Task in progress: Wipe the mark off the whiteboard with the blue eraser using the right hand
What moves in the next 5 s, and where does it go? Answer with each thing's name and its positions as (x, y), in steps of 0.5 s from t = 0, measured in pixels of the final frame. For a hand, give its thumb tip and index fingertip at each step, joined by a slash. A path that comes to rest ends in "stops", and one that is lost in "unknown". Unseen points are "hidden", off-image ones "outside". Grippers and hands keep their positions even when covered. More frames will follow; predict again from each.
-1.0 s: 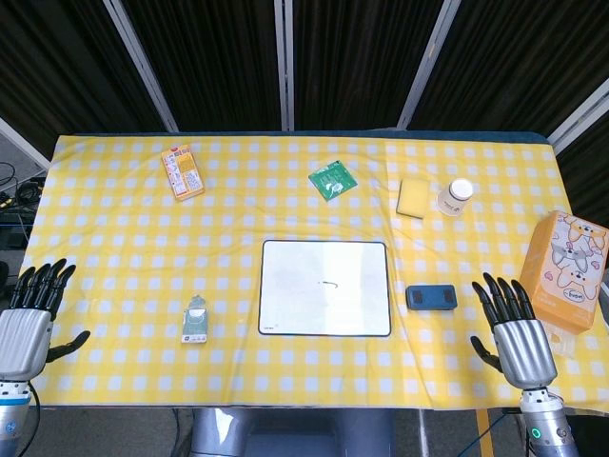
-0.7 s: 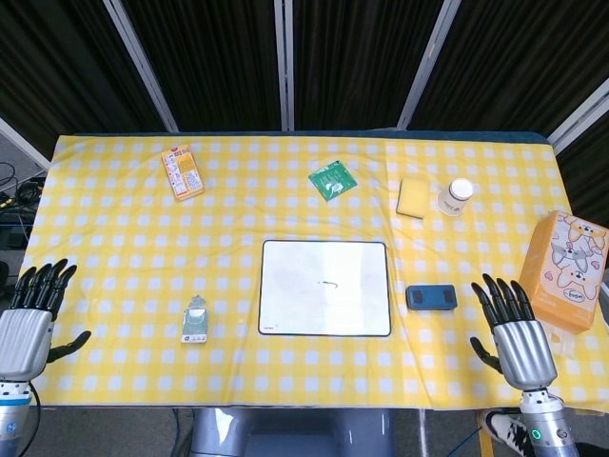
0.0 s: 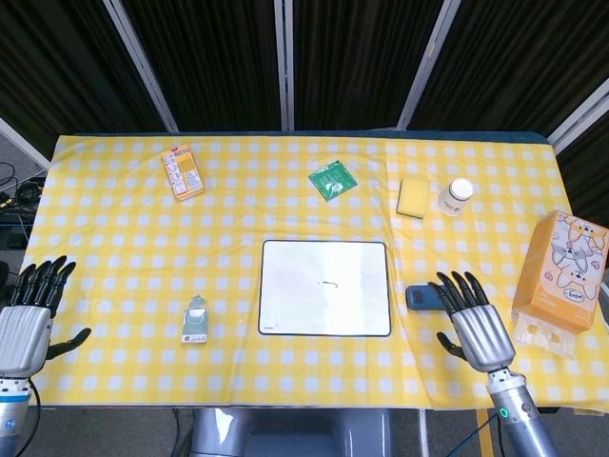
blue eraser: (431, 297) (431, 297) (431, 297) (431, 297) (431, 298) (428, 296) (415, 288) (377, 283) (324, 286) (307, 289) (321, 285)
left robot hand: (89, 329)/(74, 264) (88, 328)/(73, 262) (89, 328)/(75, 261) (90, 328)/(76, 262) (91, 328)/(78, 262) (91, 328)/(77, 262) (91, 328)/(77, 262) (90, 325)/(75, 260) (86, 322)/(70, 255) (82, 320)/(65, 254) (81, 320)/(63, 253)
right robot hand: (439, 333)/(429, 283) (419, 321)/(409, 281) (426, 318)/(416, 277) (428, 315)/(421, 278) (429, 312)/(423, 280) (424, 309)/(421, 279) (409, 302)/(407, 272) (372, 297)/(368, 267) (320, 300)/(315, 270) (303, 303)/(298, 274) (317, 298)/(312, 270)

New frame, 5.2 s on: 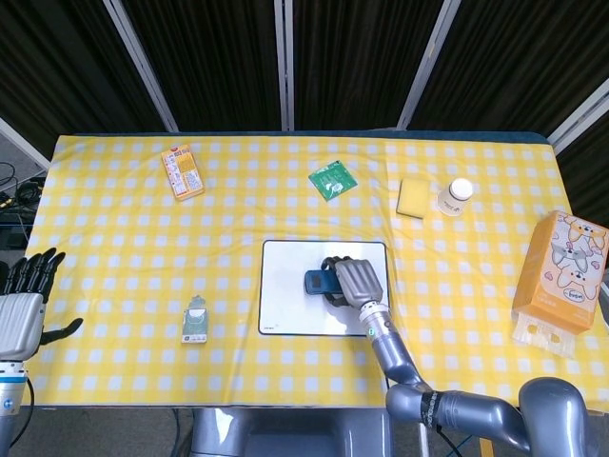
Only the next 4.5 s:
blue eraser: (330, 282) (332, 282) (317, 288) (328, 282) (343, 277) (346, 277) (361, 276) (408, 275) (421, 282) (415, 280)
right robot hand: (326, 295)/(323, 267) (327, 296)/(323, 267) (312, 302)/(307, 273) (324, 296)/(320, 267) (339, 290)/(336, 262) (341, 290)/(338, 262) (356, 290)/(353, 261) (403, 288)/(399, 259) (423, 299)/(418, 260) (427, 301)/(422, 248)

